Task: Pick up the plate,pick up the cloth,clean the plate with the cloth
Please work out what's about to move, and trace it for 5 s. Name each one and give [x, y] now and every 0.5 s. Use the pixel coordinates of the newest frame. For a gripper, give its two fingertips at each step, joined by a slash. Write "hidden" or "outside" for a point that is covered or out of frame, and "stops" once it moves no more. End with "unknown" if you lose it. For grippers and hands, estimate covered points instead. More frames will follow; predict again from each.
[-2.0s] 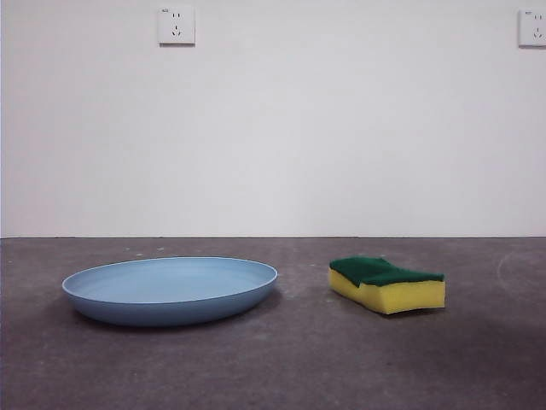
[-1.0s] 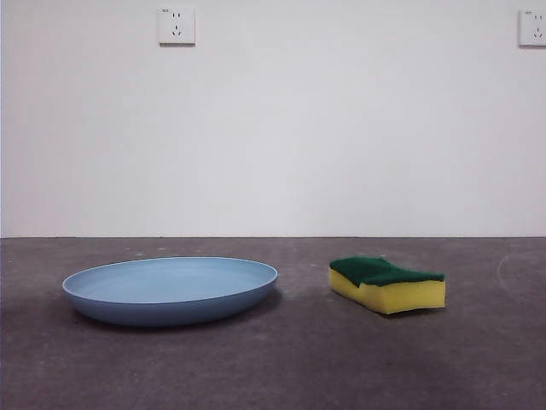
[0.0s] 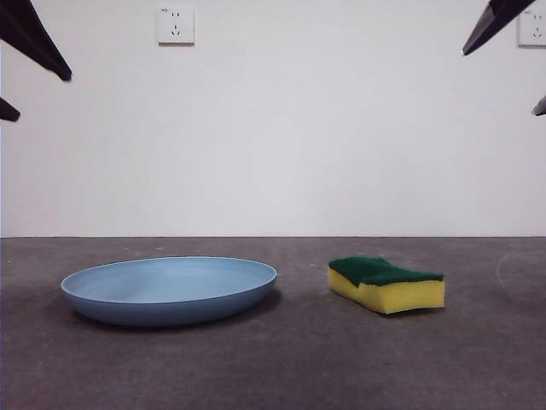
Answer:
blue plate: [170, 291] [170, 291] [170, 291] [170, 291] [171, 282] [159, 192] [135, 96] [128, 101] [123, 117] [212, 140] [249, 129]
yellow and green sponge: [386, 285] [386, 285] [386, 285] [386, 285] [386, 285] [386, 285] [386, 285] [384, 275] [376, 241] [279, 83] [237, 136]
left gripper: [18, 117]/[69, 79] [56, 185]/[107, 160] [65, 271]/[117, 252] [74, 294]/[118, 282] [90, 273]/[100, 272] [80, 171]/[89, 171] [51, 80]/[60, 77] [41, 83]/[50, 80] [38, 96]/[47, 93] [123, 121]/[132, 120] [157, 107]/[165, 105]
right gripper: [464, 53]/[534, 113] [464, 53]/[534, 113] [463, 53]/[533, 113] [464, 52]/[534, 112] [461, 49]/[529, 105] [416, 75]/[480, 113] [356, 205]/[417, 214] [357, 276]/[408, 271] [376, 238]/[392, 231] [284, 76]/[295, 72] [244, 127]/[259, 122]

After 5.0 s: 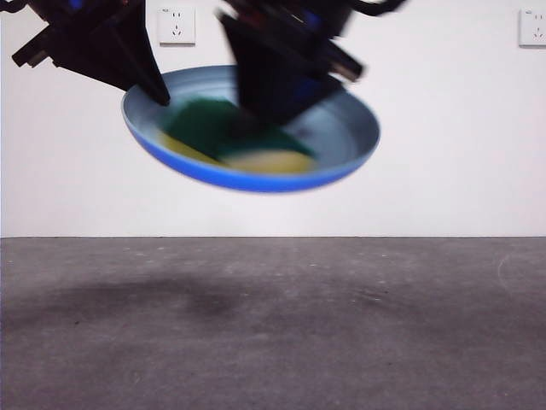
blue plate: [251, 128] [244, 135] [259, 113] [234, 150] [188, 260] [162, 288] stops
yellow and green sponge: [235, 138] [291, 108] [237, 110] [271, 87] hidden hidden [353, 198] [360, 281] [367, 283] stops
left gripper: [159, 106]/[166, 104] [147, 115]/[156, 115] [161, 94]/[169, 91] [142, 132]/[150, 131] [113, 221]/[121, 222] [70, 251]/[112, 259] [112, 103]/[169, 79] [93, 65]/[151, 37] [84, 61]/[141, 38] [73, 23]/[119, 4] [15, 35]/[19, 30]
right gripper: [242, 130]/[258, 125] [290, 106]/[303, 100] [246, 104]/[261, 99] [275, 85]/[287, 79] outside outside [351, 195]/[364, 189] [339, 241]/[381, 238] [328, 155]/[407, 168] outside [508, 24]/[511, 29]

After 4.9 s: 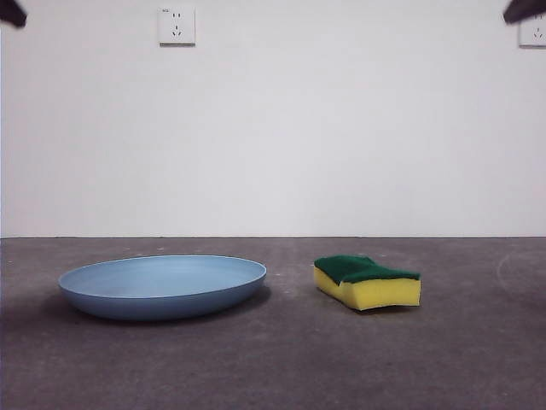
left gripper: [20, 25]/[24, 20] [0, 64]/[3, 57] outside outside outside outside outside outside outside outside outside
right gripper: [505, 17]/[508, 21] [515, 46]/[519, 52] [515, 46]/[519, 52] [516, 46]/[520, 52] [515, 46]/[519, 52] [516, 46]/[519, 52] [515, 46]/[519, 52] [516, 46]/[519, 52] [517, 45]/[521, 52] [518, 44]/[522, 51] outside

